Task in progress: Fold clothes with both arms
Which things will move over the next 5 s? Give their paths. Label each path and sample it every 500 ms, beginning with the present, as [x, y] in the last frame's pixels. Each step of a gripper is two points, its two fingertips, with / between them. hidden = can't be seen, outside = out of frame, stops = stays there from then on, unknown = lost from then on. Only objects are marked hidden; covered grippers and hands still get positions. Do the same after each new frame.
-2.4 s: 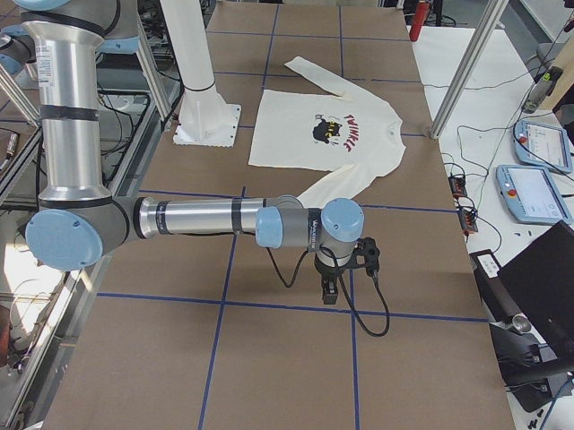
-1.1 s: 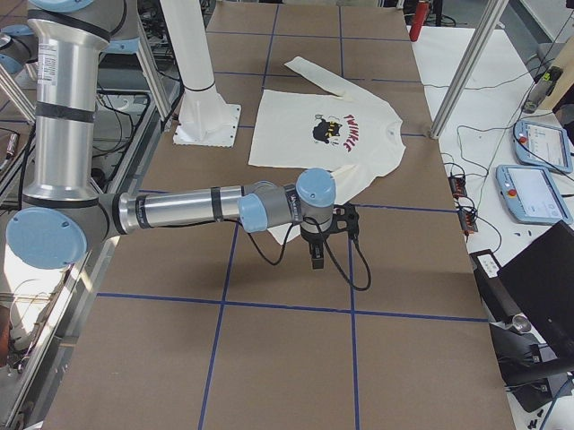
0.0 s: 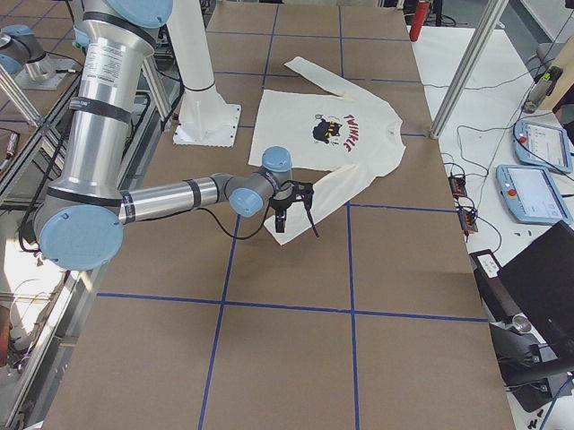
robot's right gripper: [284, 210]/[282, 231] [277, 217]/[276, 237] [275, 220]/[273, 240] [274, 224]/[272, 244] [273, 227]/[272, 240] [273, 231]/[273, 233] [274, 221]/[274, 221] [298, 191]/[298, 192] [339, 145]/[339, 146] [372, 96]/[372, 97] [364, 82]/[364, 83]

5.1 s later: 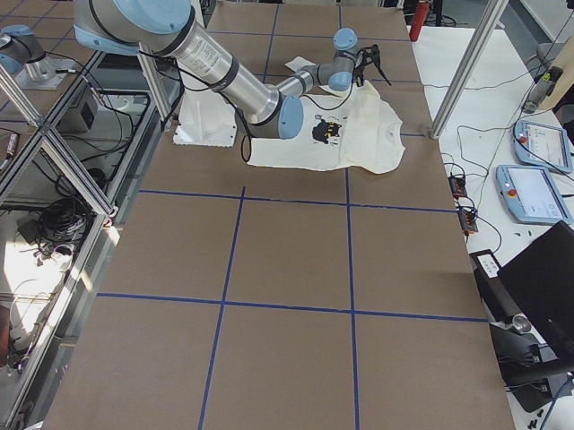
robot's left gripper: outside/[338, 2] outside/[338, 2] outside/[338, 4] outside/[342, 6] [342, 12]/[342, 18] [322, 29]/[326, 35] [301, 47]/[307, 54] [296, 53]/[302, 61] [294, 52]/[302, 60] [293, 53]/[300, 62] [291, 58]/[297, 65]
robot's right gripper: [362, 82]/[362, 83] [358, 77]/[359, 80] [354, 68]/[357, 83] [352, 79]/[354, 95] [359, 92]/[360, 107] [361, 119]/[363, 135] [353, 153]/[357, 171] [349, 155]/[354, 174] stops

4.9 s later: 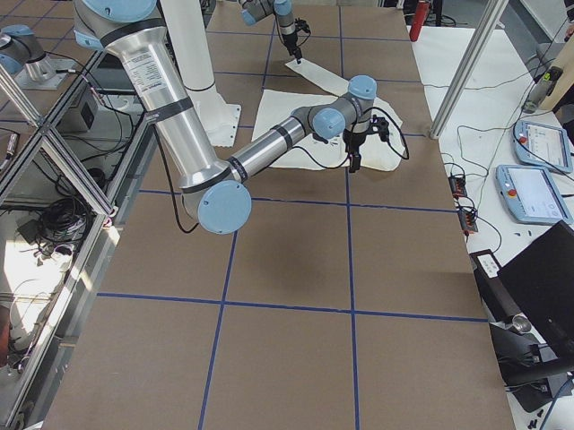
robot's left gripper: [291, 56]/[298, 64] [292, 61]/[296, 64] [294, 62]/[294, 63] [304, 59]/[304, 59] [336, 53]/[336, 53] [359, 61]/[359, 61] [378, 71]/[378, 71] [384, 91]/[384, 92] [376, 116]/[376, 117] [365, 130]/[370, 133] [358, 118]/[363, 125]
robot's right gripper: [347, 153]/[351, 172] [346, 154]/[350, 173] [346, 154]/[350, 173] [345, 161]/[348, 180] [340, 174]/[343, 195] [331, 191]/[333, 212] [330, 196]/[333, 217] [330, 197]/[332, 218] [330, 197]/[332, 218] [331, 194]/[333, 215] [327, 183]/[328, 204]

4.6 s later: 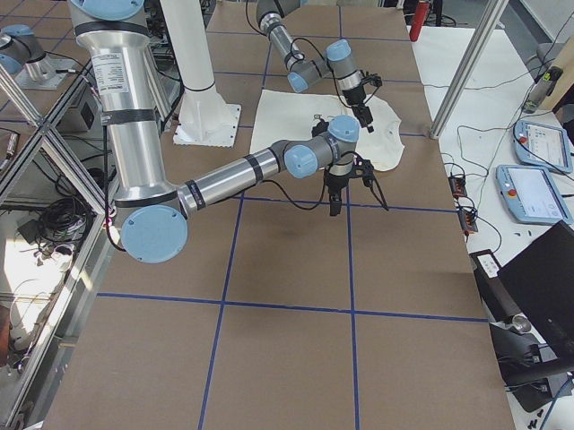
robot's left gripper: [364, 129]/[370, 133] [355, 114]/[360, 122] [340, 81]/[340, 90] [338, 63]/[336, 72] [338, 62]/[336, 71] [338, 61]/[336, 70] [338, 61]/[336, 70] [338, 60]/[337, 69] [339, 59]/[338, 68] [339, 59]/[338, 68] [326, 61]/[327, 70]
robot's right gripper: [331, 194]/[333, 215] [325, 180]/[326, 200] [306, 161]/[304, 179] [278, 149]/[274, 166] [263, 149]/[258, 166] [257, 151]/[252, 167] [254, 156]/[250, 169] [252, 160]/[249, 170] [251, 162]/[248, 169] [250, 164]/[249, 164] [253, 153]/[253, 154]

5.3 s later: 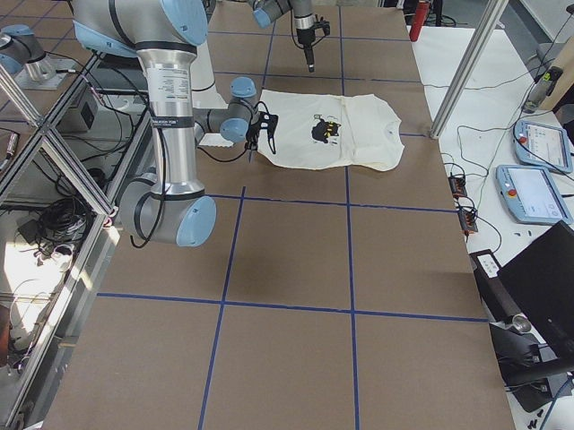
robot's left gripper: [309, 65]/[311, 72] [281, 78]/[284, 87] [267, 84]/[270, 92] [266, 85]/[269, 93] [266, 86]/[269, 93] [266, 88]/[268, 94] [266, 90]/[268, 93] [266, 90]/[267, 93] [265, 91]/[266, 93] [264, 91]/[265, 91] [260, 81]/[260, 82]

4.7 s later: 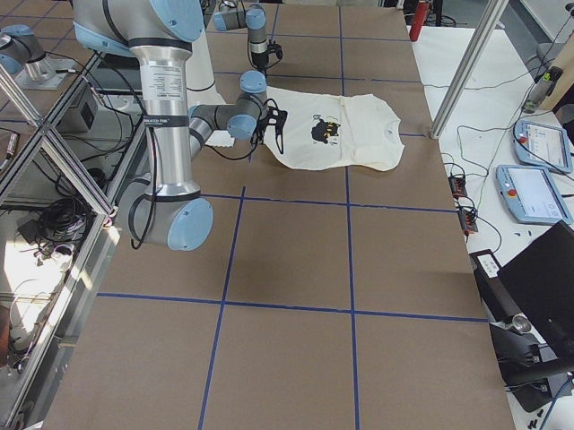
cream long-sleeved shirt with cat print: [328, 128] [318, 128] [307, 127] [301, 127] [310, 130] [318, 130] [325, 129] [333, 128] stops
robot's left gripper: [264, 88]/[264, 88] [256, 79]/[256, 79] [243, 72]/[243, 72] [238, 69]/[238, 69] [248, 68]/[248, 68] [277, 68]/[277, 68] [304, 63]/[304, 63] [327, 65]/[327, 65] [342, 76]/[343, 76] [346, 81]/[346, 81] [347, 83]/[347, 84]
robot's right gripper: [261, 143]/[261, 143] [250, 144]/[250, 144] [229, 145]/[229, 146] [225, 143]/[225, 143] [251, 138]/[251, 139] [290, 136]/[290, 136] [323, 133]/[323, 134] [349, 138]/[349, 138] [368, 150]/[368, 151] stops

